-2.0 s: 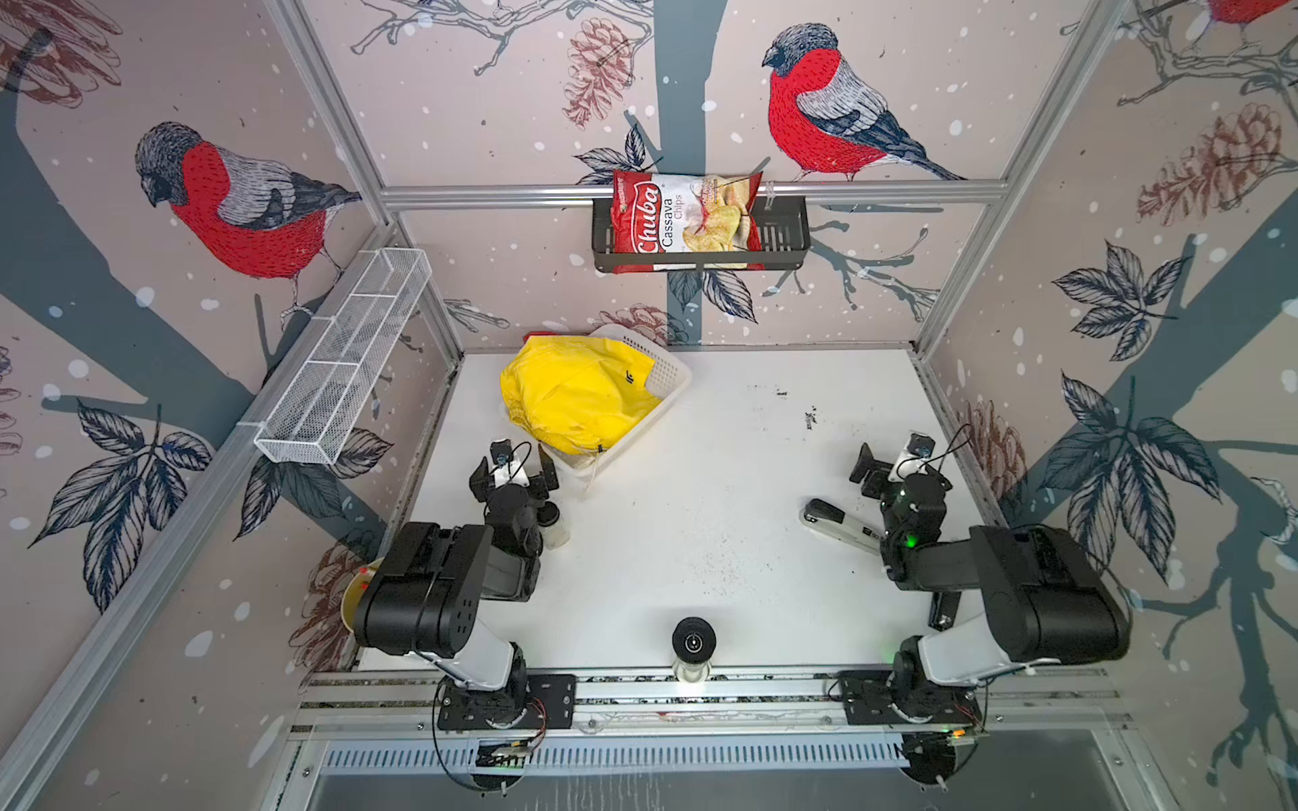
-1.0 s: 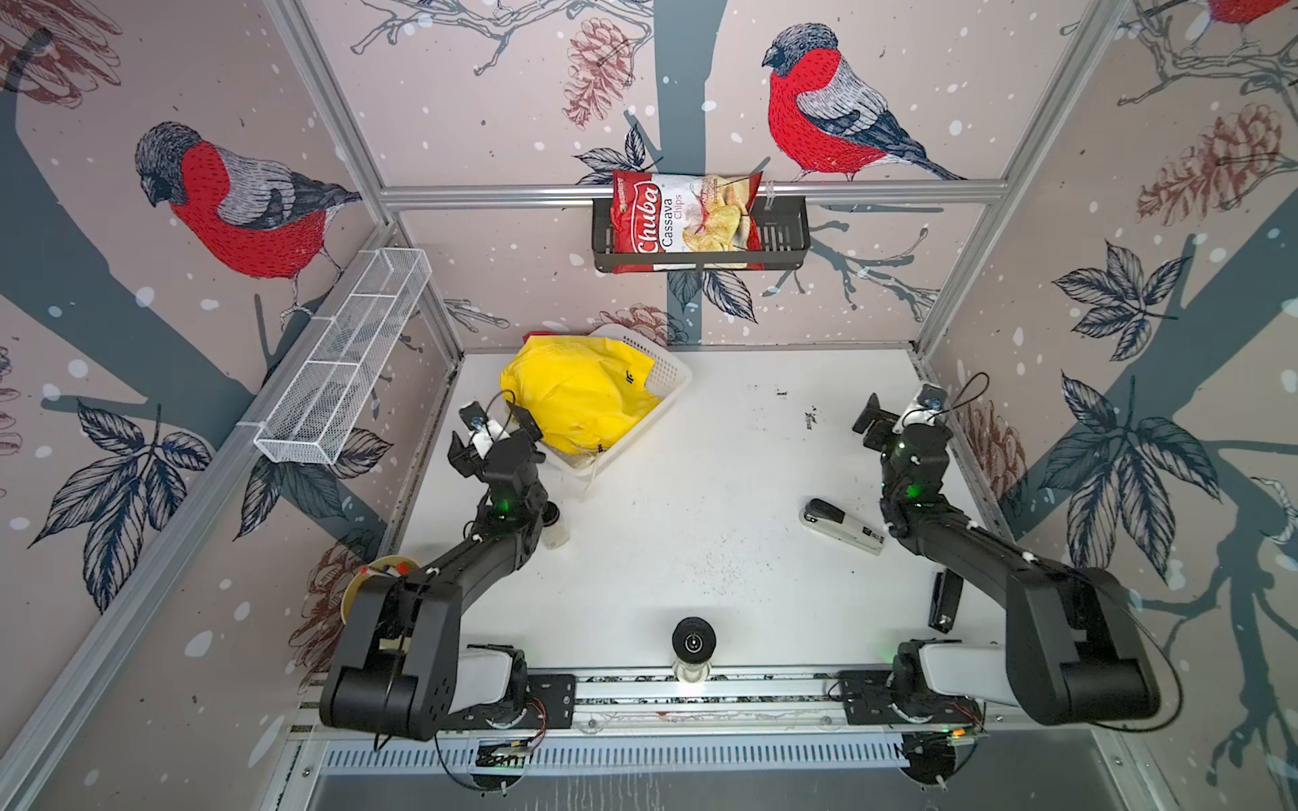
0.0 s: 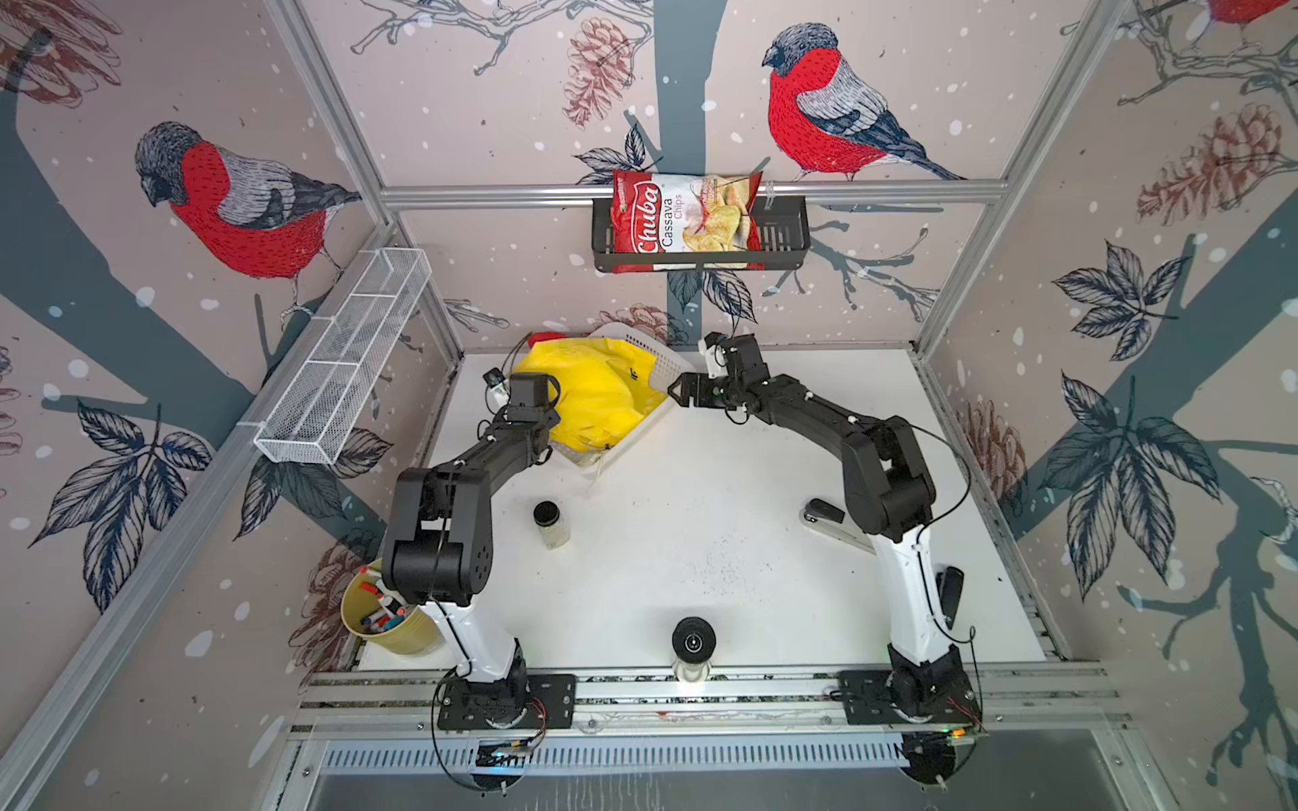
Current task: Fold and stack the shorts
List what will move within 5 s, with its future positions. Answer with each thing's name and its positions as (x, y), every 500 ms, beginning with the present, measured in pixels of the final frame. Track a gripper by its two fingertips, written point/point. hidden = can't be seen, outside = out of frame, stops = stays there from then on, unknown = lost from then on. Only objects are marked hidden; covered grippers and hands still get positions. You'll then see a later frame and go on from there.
yellow shorts: (586, 393) (659, 371) (724, 381) (763, 393) (785, 403) (805, 409) (819, 410) (821, 410) (855, 387) (900, 344) (944, 335)
white plastic basket: (600, 399) (673, 377) (742, 387) (781, 397) (795, 403) (817, 407) (829, 406) (833, 405) (851, 404) (872, 403) (881, 403)
red shorts: (572, 375) (653, 353) (714, 365) (736, 383) (760, 391) (779, 398) (789, 401) (797, 403) (818, 403) (849, 400) (862, 396)
robot's left gripper: (514, 424)/(539, 406) (601, 397)/(611, 392) (669, 412)/(679, 408) (706, 443)/(732, 435) (696, 427)/(728, 418) (680, 415)/(709, 405) (687, 420)/(714, 411) (747, 421)/(772, 415) (777, 426)/(803, 421) (808, 433)/(836, 430) (817, 437)/(844, 436)
robot's right gripper: (668, 391)/(700, 392) (692, 397)/(723, 407) (776, 402)/(790, 412) (824, 392)/(829, 394) (821, 387)/(864, 404) (844, 414)/(870, 427) (893, 366)/(928, 378) (816, 369)/(854, 384) (869, 344)/(870, 344) (928, 255)/(929, 255) (1002, 155)/(1003, 155)

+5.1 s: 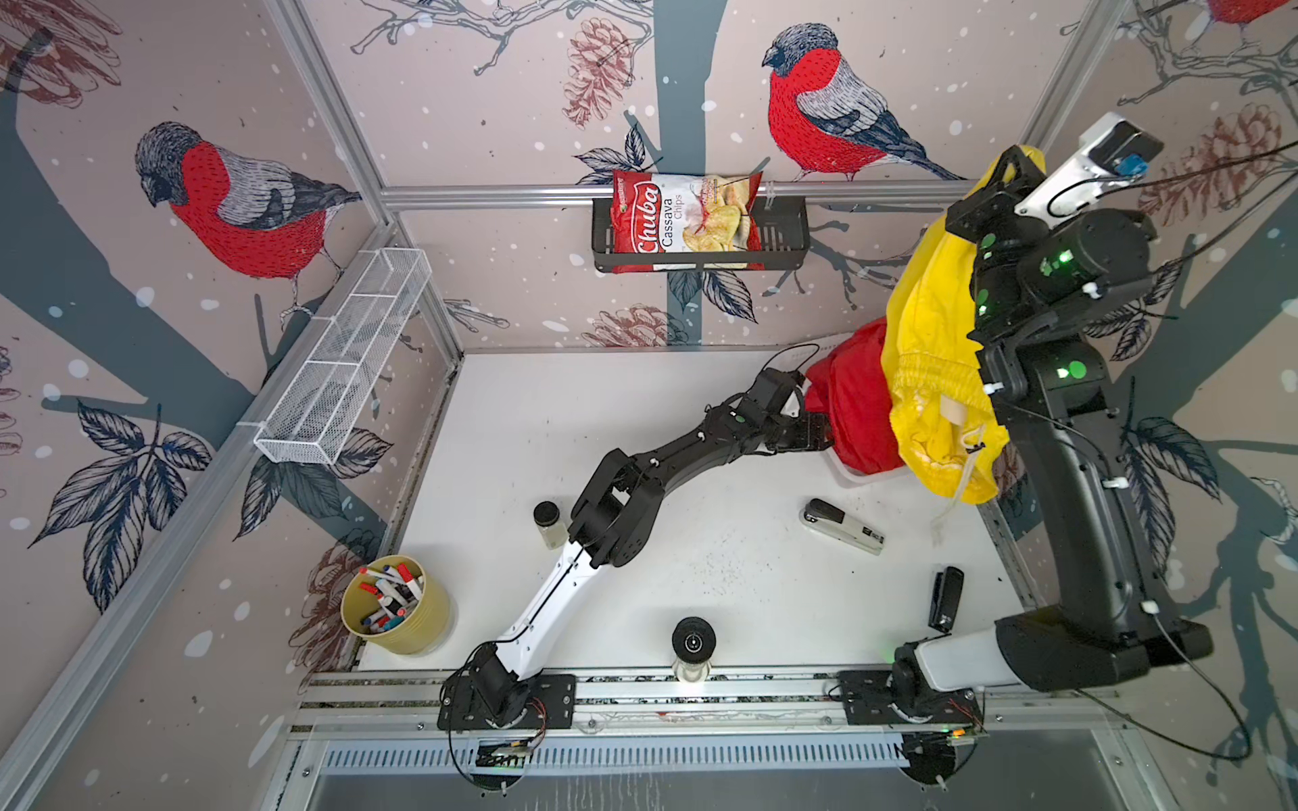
yellow shorts: (953, 335) (896, 308) (816, 325) (737, 359) (678, 417) (683, 426) (679, 430) (682, 441) (695, 463) (702, 476) (705, 476)
robot's left gripper: (813, 439)/(841, 437) (795, 406)/(823, 401) (693, 377)/(721, 366) (627, 386)/(658, 374) (607, 410)/(636, 393) (649, 425)/(681, 411) (644, 450)/(648, 448) (634, 430)/(635, 429) (642, 360)/(667, 352) (608, 446)/(639, 438) (619, 453)/(624, 451)
robot's right gripper: (1008, 150)/(1010, 150) (965, 103)/(967, 103) (873, 123)/(874, 123) (719, 233)/(720, 233) (649, 342)/(690, 335) (734, 394)/(773, 396) (736, 404)/(749, 405) (727, 463)/(729, 463) (687, 484)/(703, 479) (726, 365)/(754, 366) (747, 385)/(775, 389)

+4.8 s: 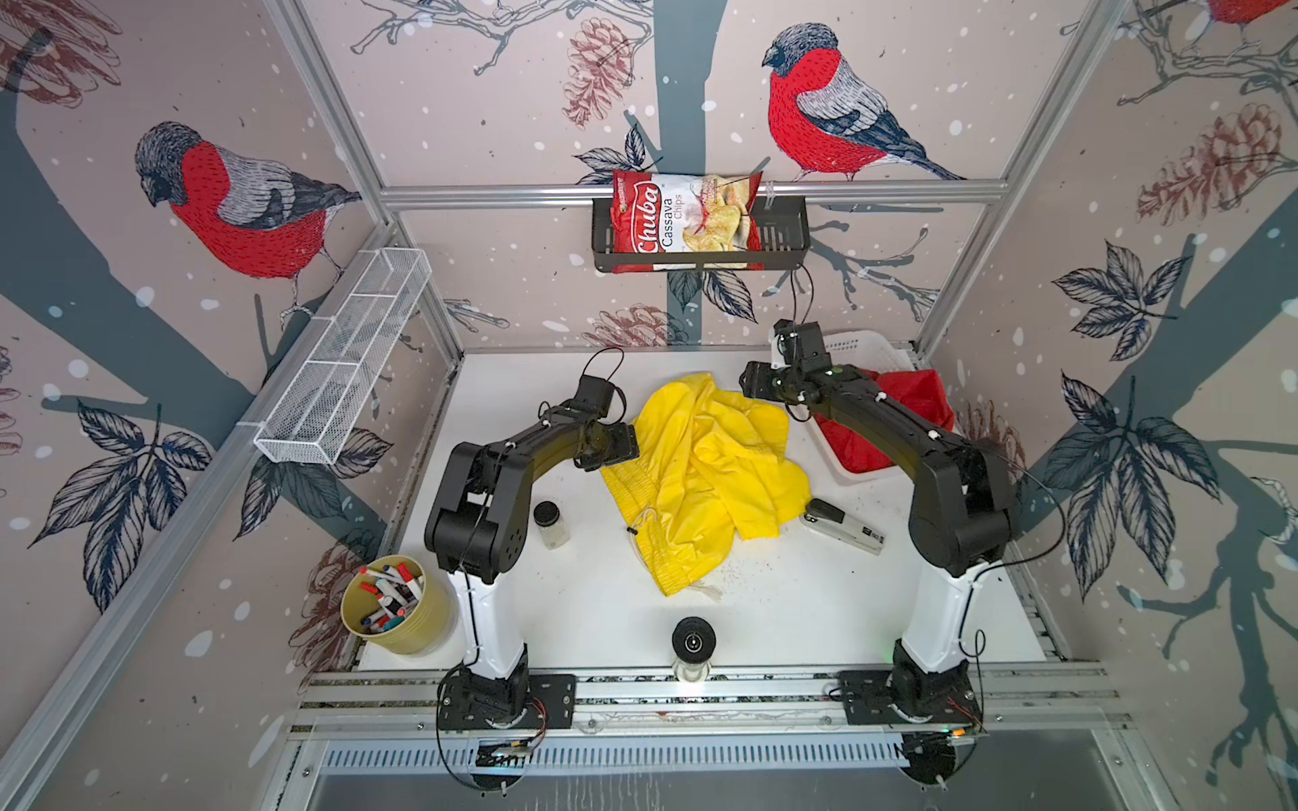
robot's left gripper: (609, 458)/(639, 450) (608, 445)/(609, 444) (587, 453)/(617, 444) (602, 451)/(626, 441) (620, 447)/(628, 443) (618, 449)/(620, 448) (604, 454)/(606, 453) (593, 468)/(594, 467) (581, 467)/(602, 459) (583, 481)/(613, 466) (601, 466)/(621, 455)
robot's right gripper: (741, 379)/(769, 383) (746, 388)/(766, 391) (757, 416)/(782, 421) (763, 392)/(764, 392) (766, 375)/(771, 377) (763, 417)/(784, 423) (760, 373)/(761, 373) (781, 339)/(782, 339) (770, 336)/(780, 340) (751, 391)/(774, 397) (751, 384)/(776, 392)

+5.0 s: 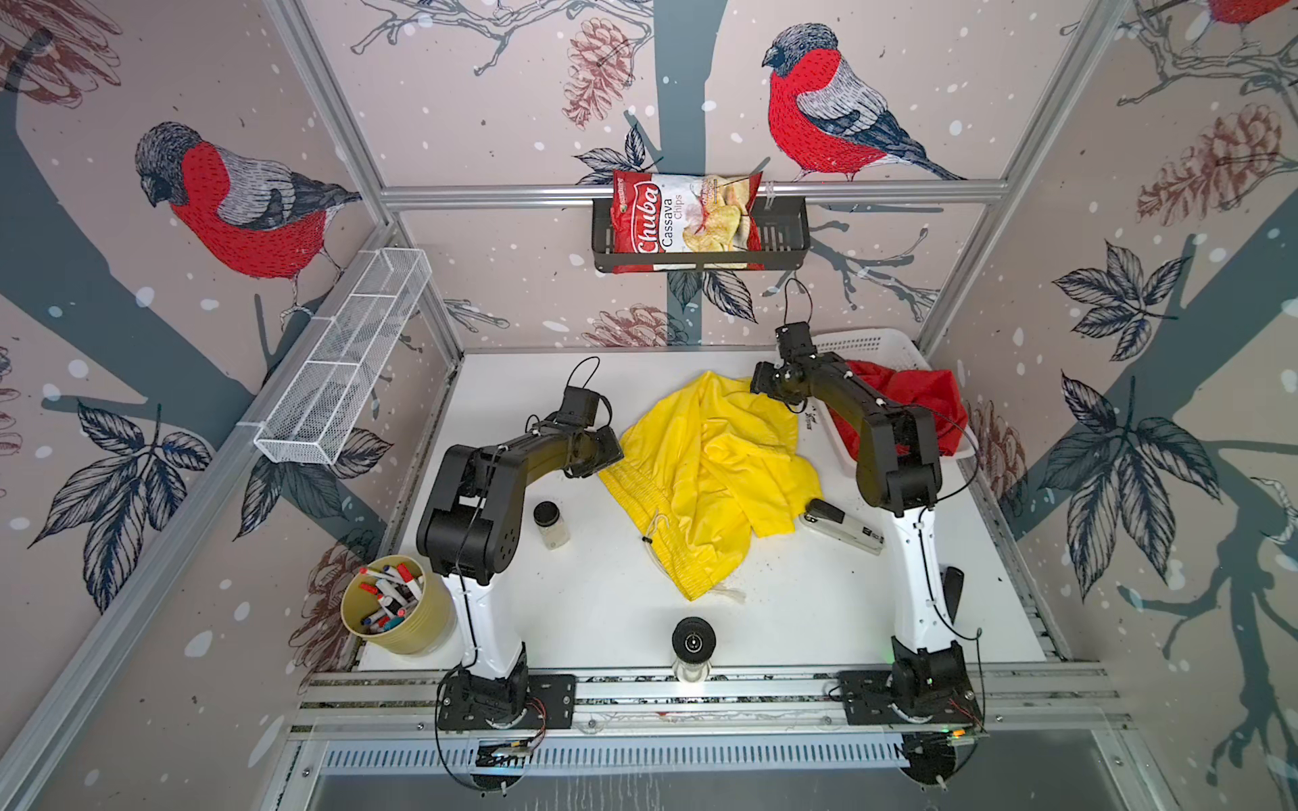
yellow shorts: (708, 474) (685, 453) (680, 423) (702, 381) (722, 361) (677, 434) (663, 428) stops
robot's left gripper: (601, 465)/(621, 454) (592, 452)/(595, 450) (555, 371)/(557, 369) (546, 317)/(549, 316) (545, 278)/(547, 277) (545, 372)/(547, 370) (542, 365)/(544, 363) (507, 355)/(533, 332) (512, 474)/(545, 451) (530, 511)/(555, 492) (544, 495)/(546, 494)
robot's right gripper: (751, 384)/(775, 392) (764, 364)/(765, 364) (816, 323)/(817, 323) (875, 293)/(877, 293) (950, 249)/(951, 249) (809, 334)/(810, 335) (758, 327)/(760, 328) (760, 331)/(793, 339) (767, 426)/(806, 432) (746, 447)/(751, 448) (753, 409)/(755, 410)

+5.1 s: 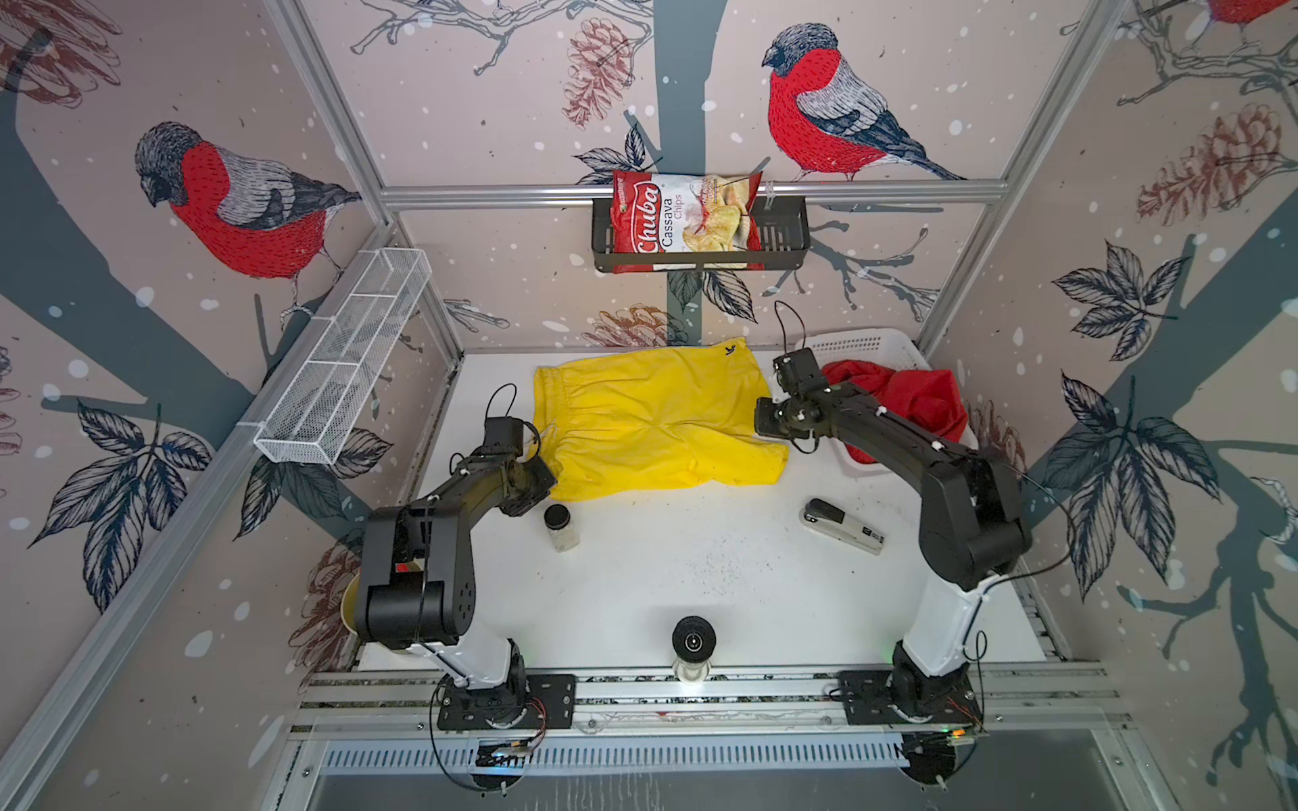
yellow shorts: (657, 420) (657, 416) (663, 412) (661, 414) (662, 413) (663, 412) (668, 397) (685, 421) (685, 418) (668, 412) (661, 410)
robot's left gripper: (544, 491)/(546, 489) (542, 476)/(545, 474) (541, 471)/(543, 470) (542, 468)/(544, 466) (543, 473)/(545, 471) (542, 479)/(544, 477) (540, 419)/(542, 417) (536, 420)/(538, 419) (543, 406)/(545, 405) (551, 399)/(552, 398) (530, 388)/(555, 365)
robot's right gripper: (754, 424)/(764, 425) (743, 461)/(772, 466) (767, 396)/(768, 397) (750, 377)/(775, 384) (757, 455)/(789, 458) (767, 468)/(768, 468) (806, 381)/(807, 381) (832, 395)/(834, 395) (816, 343)/(817, 343) (769, 331)/(770, 332) (753, 338)/(779, 346)

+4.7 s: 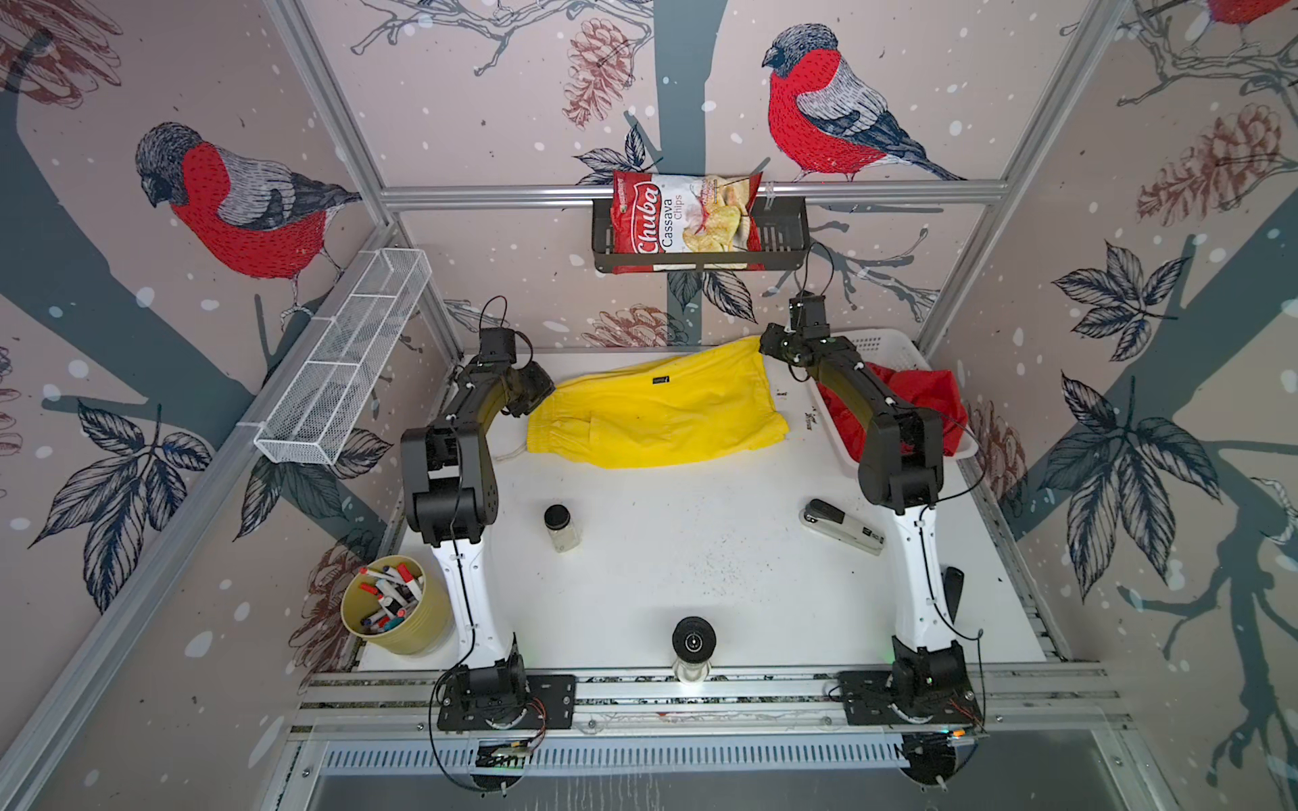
yellow shorts: (661, 410) (661, 410) (661, 410) (661, 410) (662, 410) (663, 412) (677, 428) stops
robot's left gripper: (541, 397)/(554, 386) (525, 399)/(552, 376) (543, 453)/(571, 434) (542, 483)/(569, 464) (538, 465)/(570, 443) (552, 460)/(561, 454) (566, 494)/(568, 493) (545, 433)/(568, 417) (580, 417)/(598, 404) (579, 413)/(594, 402) (563, 392)/(588, 373)
robot's right gripper: (760, 337)/(781, 344) (742, 361)/(774, 366) (746, 439)/(778, 443) (770, 477)/(802, 482) (756, 417)/(784, 428) (767, 437)/(768, 437) (798, 458)/(800, 459) (778, 398)/(802, 403) (751, 374)/(769, 378) (752, 371)/(768, 376) (724, 360)/(748, 358)

